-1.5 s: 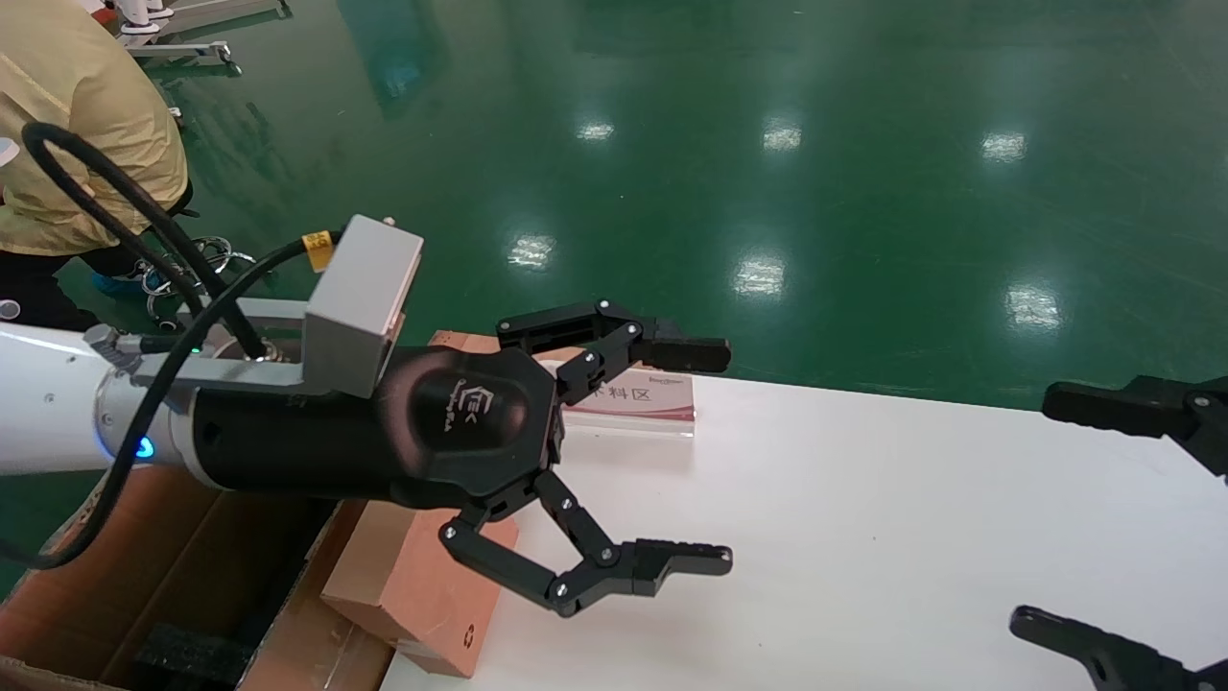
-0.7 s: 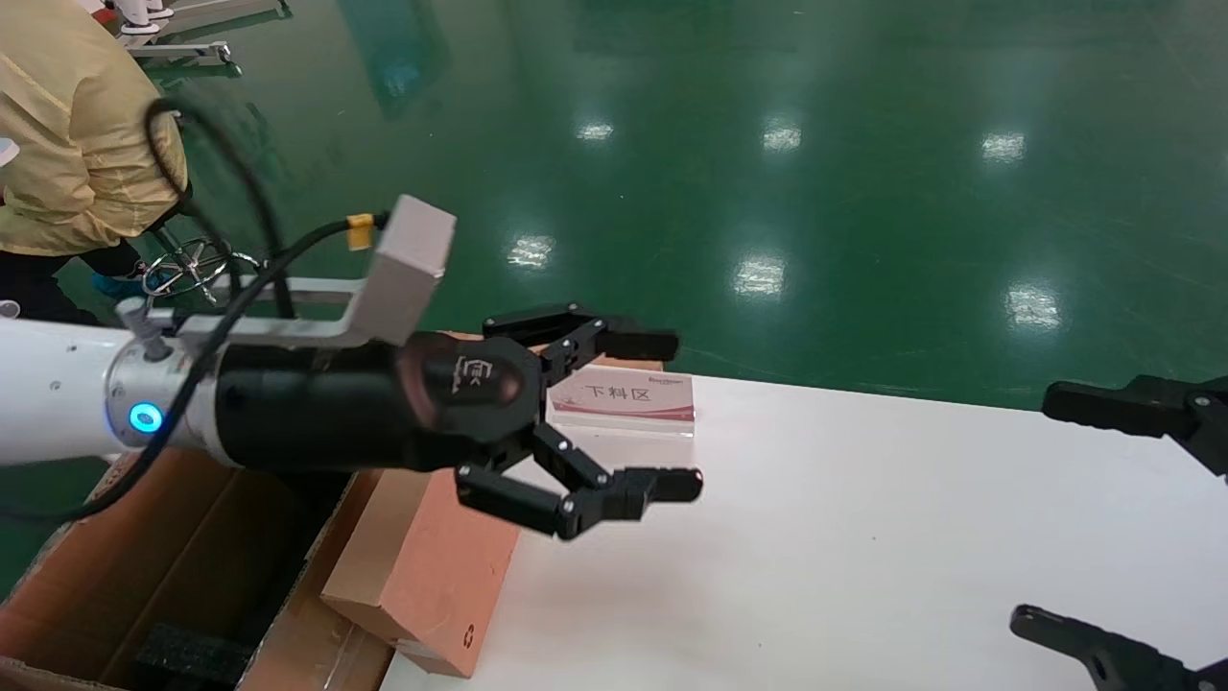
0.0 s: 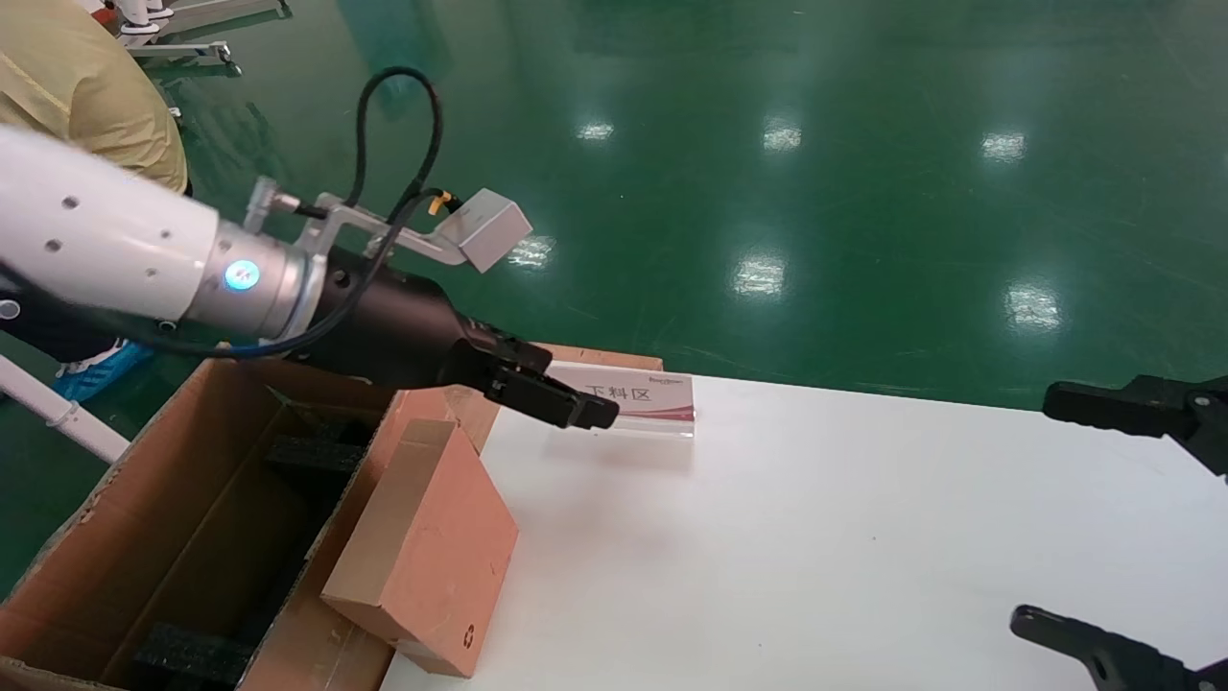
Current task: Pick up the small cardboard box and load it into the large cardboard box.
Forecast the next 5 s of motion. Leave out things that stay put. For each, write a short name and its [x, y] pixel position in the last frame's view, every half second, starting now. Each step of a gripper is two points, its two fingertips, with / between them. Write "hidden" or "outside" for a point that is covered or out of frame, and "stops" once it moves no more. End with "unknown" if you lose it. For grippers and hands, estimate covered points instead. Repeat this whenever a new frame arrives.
small cardboard box: [422, 551] [422, 551] [422, 551] [422, 551] [422, 551] [422, 551] [422, 551] [420, 551] [411, 547] [393, 459] [317, 215]
robot's left gripper: [626, 426]/[581, 371] [578, 414]/[518, 374] [519, 452]/[451, 416] [462, 510]/[388, 476] [452, 527]/[380, 496] [454, 522]/[386, 492] [455, 522]/[387, 491] [451, 522]/[393, 495] [441, 518]/[407, 503] [424, 409]/[412, 404] [356, 150]/[345, 145]

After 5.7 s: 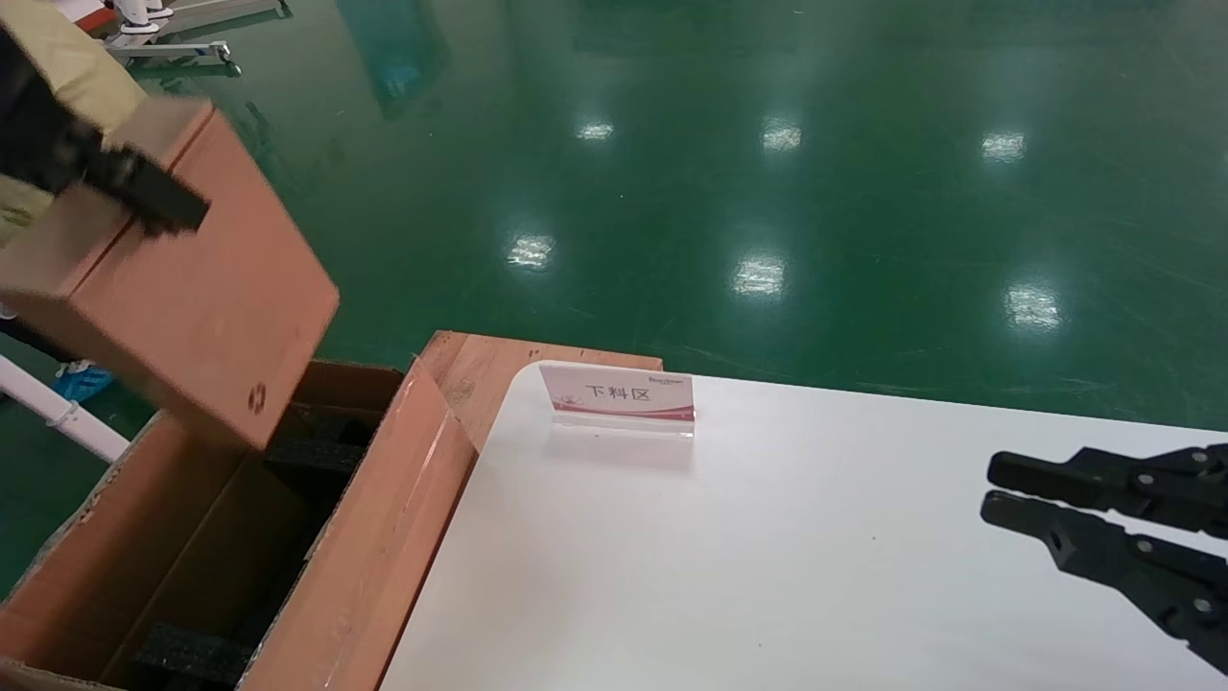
small cardboard box: [169, 274] [169, 422] [158, 485] [148, 547] [139, 563] [130, 547] [140, 538] [145, 519] [151, 517] [154, 528] [157, 539]
robot's left gripper: [197, 222]/[185, 217] [195, 374]/[185, 370] [212, 457]/[204, 454] [189, 511]/[181, 507] [148, 513]/[140, 508] [150, 500]/[142, 496] [154, 494]/[146, 489] [161, 470]/[153, 466] [165, 474]/[158, 470] [160, 491]/[153, 487] [159, 504]/[152, 500]

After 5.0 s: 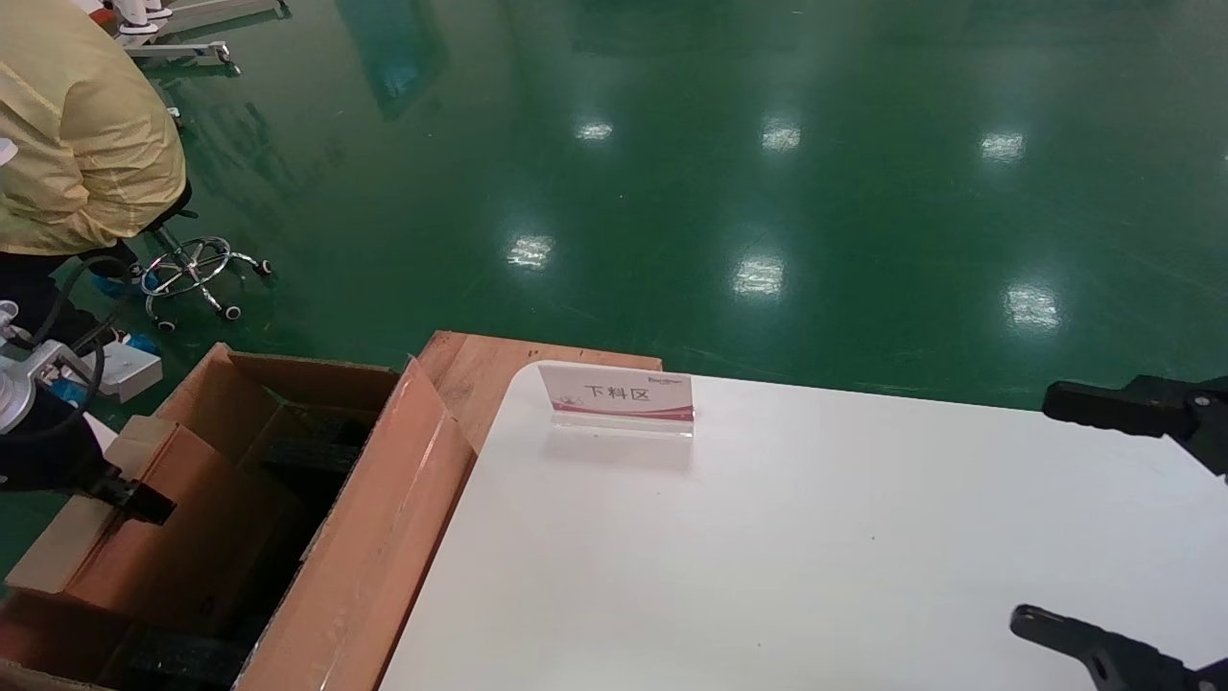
small cardboard box: [157, 539] [159, 546] [207, 558] [265, 565] [276, 566] stops
robot's left gripper: [159, 504]/[152, 500] [161, 509]/[149, 503] [171, 512]/[136, 495] [250, 437]/[199, 400] [365, 331]/[316, 276] [480, 376]/[446, 312] [610, 457]/[591, 373] [717, 534]/[710, 415] [749, 574]/[752, 401] [736, 574]/[742, 386] [735, 575]/[741, 386]

